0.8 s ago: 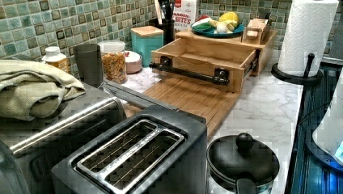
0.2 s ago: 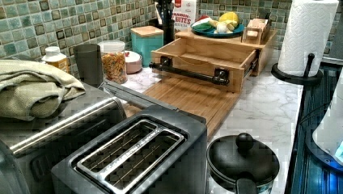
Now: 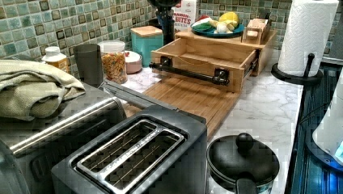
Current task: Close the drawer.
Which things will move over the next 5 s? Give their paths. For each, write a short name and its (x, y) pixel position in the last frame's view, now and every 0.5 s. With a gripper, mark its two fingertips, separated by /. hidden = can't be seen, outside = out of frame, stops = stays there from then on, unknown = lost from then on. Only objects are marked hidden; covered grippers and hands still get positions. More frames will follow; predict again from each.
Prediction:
wooden drawer with black handle: (203, 63) (203, 63) (203, 63) (203, 63) (203, 63) (203, 62) (204, 62) (206, 60) (212, 57) (215, 54) (217, 54)
black robot gripper: (167, 36)/(169, 35) (165, 49)/(167, 48) (146, 66)/(148, 65) (166, 84)/(168, 83) (186, 94)/(189, 93) (186, 89)/(188, 88) (184, 84)/(186, 83) (187, 81)/(189, 80) (195, 73)/(197, 72) (202, 68)/(203, 67) (205, 65)/(207, 64)

